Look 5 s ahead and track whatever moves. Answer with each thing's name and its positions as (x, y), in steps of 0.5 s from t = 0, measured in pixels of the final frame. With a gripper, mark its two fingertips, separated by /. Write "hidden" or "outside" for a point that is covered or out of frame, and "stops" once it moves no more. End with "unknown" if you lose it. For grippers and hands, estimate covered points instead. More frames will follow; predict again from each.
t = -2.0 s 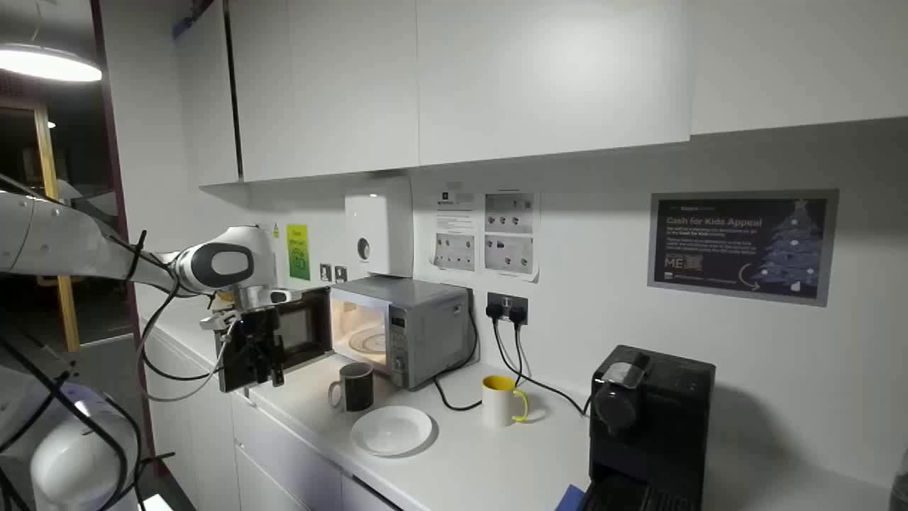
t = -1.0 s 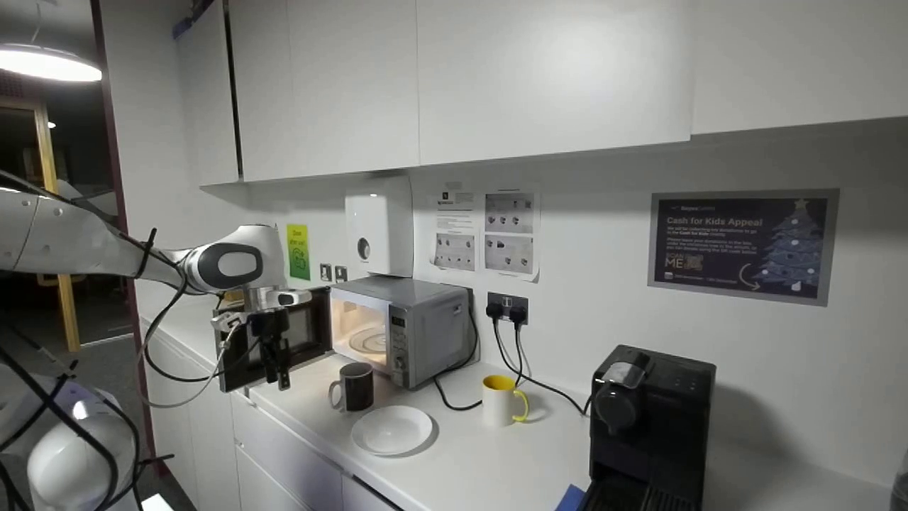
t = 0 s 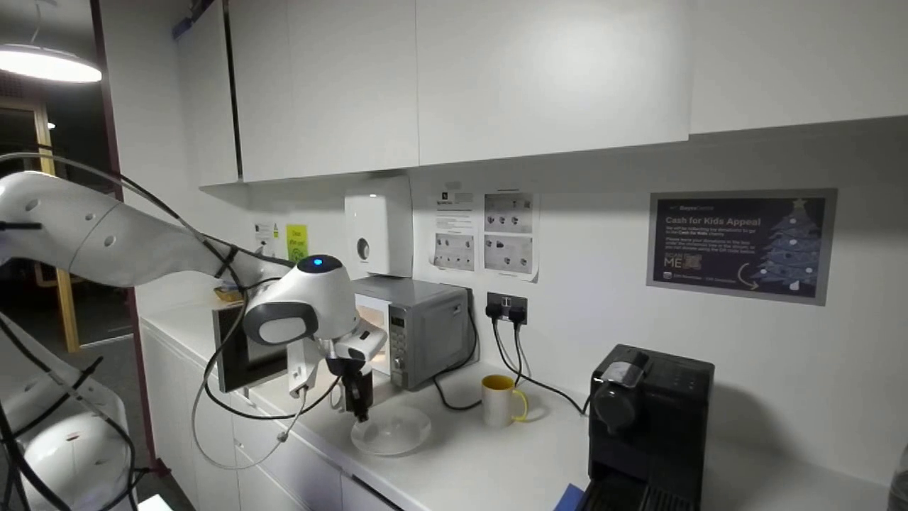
gripper: (365, 419)/(357, 390) (370, 421)/(361, 390) (370, 421)/(361, 390) (378, 426)/(371, 393) (388, 439)/(381, 403) (389, 448)/(383, 410) (387, 457)/(380, 417) (390, 464)/(381, 423) (392, 463)/(384, 422) stops

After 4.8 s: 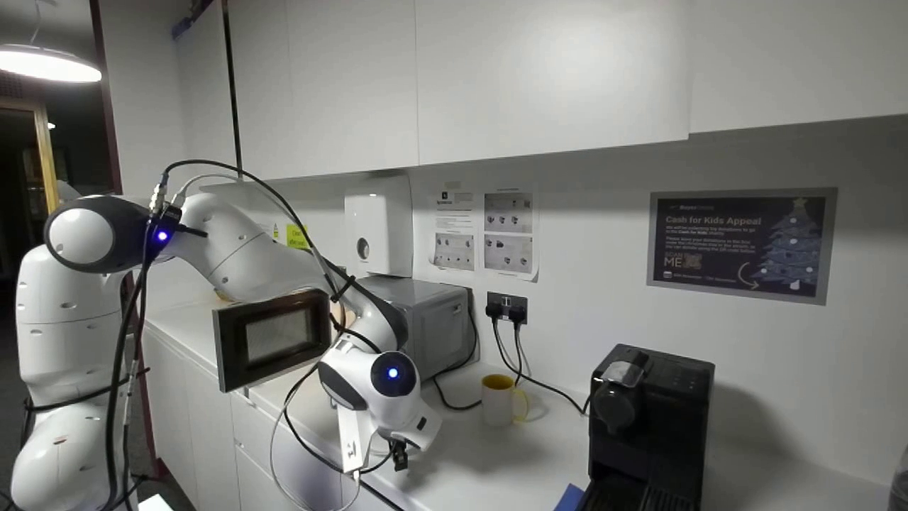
white plate: (392, 431) (392, 431) (392, 430) (392, 427) (394, 417) (396, 408) (399, 395) (397, 372) (383, 343) (365, 332) (350, 333)
gripper: (398, 462)/(390, 421) (398, 457)/(391, 420) (396, 451)/(392, 433) (394, 442)/(394, 439) (399, 430)/(399, 428) (404, 419)/(403, 418) (408, 406)/(407, 404) (402, 385)/(401, 384) (382, 354)/(381, 352) (357, 341)/(356, 340) (340, 346)/(339, 345)

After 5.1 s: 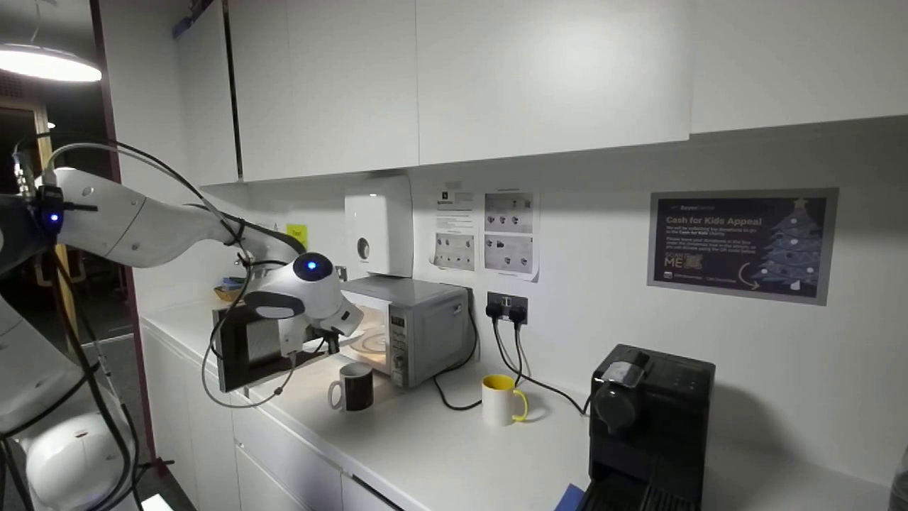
white plate: (346, 335) (332, 335) (333, 332) (336, 329) (338, 326) (341, 327) (348, 331) (356, 336) (361, 336) (368, 335) (371, 334)
gripper: (335, 348)/(335, 347) (325, 348)/(325, 347) (321, 338)/(321, 337) (326, 335)/(326, 334) (329, 338)/(329, 337) (329, 340)/(329, 338) (333, 346)/(333, 345) (339, 349)/(340, 348) (344, 348)/(345, 347) (356, 346)/(356, 345) (362, 344)/(362, 343)

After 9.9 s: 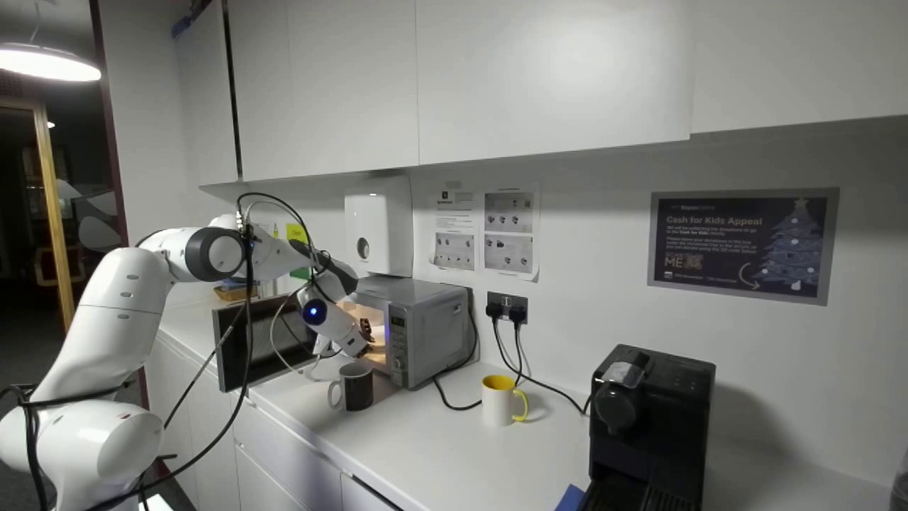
gripper: (372, 349)/(373, 344) (371, 349)/(374, 329) (364, 346)/(369, 322) (361, 345)/(365, 320) (355, 344)/(360, 320) (347, 346)/(352, 321) (335, 359)/(341, 333) (326, 365)/(330, 339) (328, 366)/(327, 341) (336, 367)/(331, 343) (347, 357)/(337, 335)

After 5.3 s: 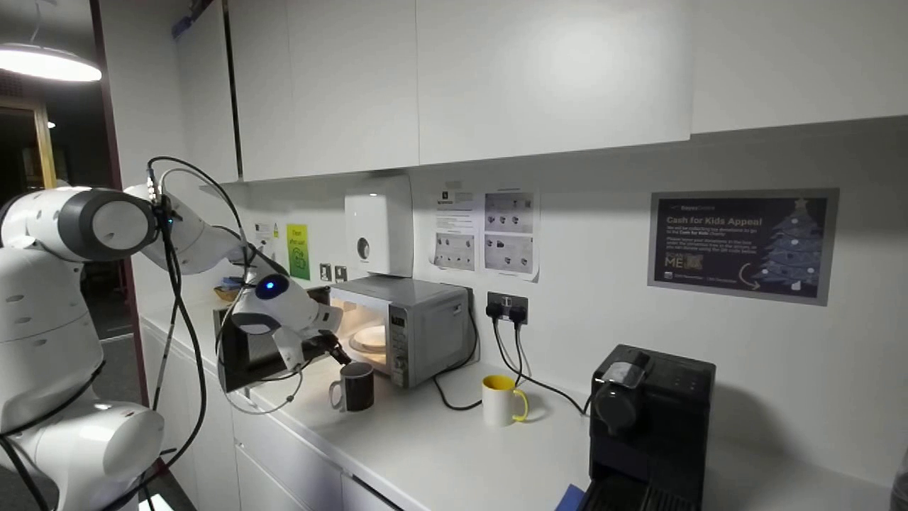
gripper: (349, 361)/(336, 342) (359, 351)/(342, 336) (352, 325)/(334, 311) (339, 324)/(322, 310) (338, 329)/(322, 317) (325, 341)/(309, 328) (320, 350)/(304, 337) (321, 363)/(305, 350) (324, 363)/(308, 351) (334, 371)/(318, 358) (340, 382)/(323, 369)

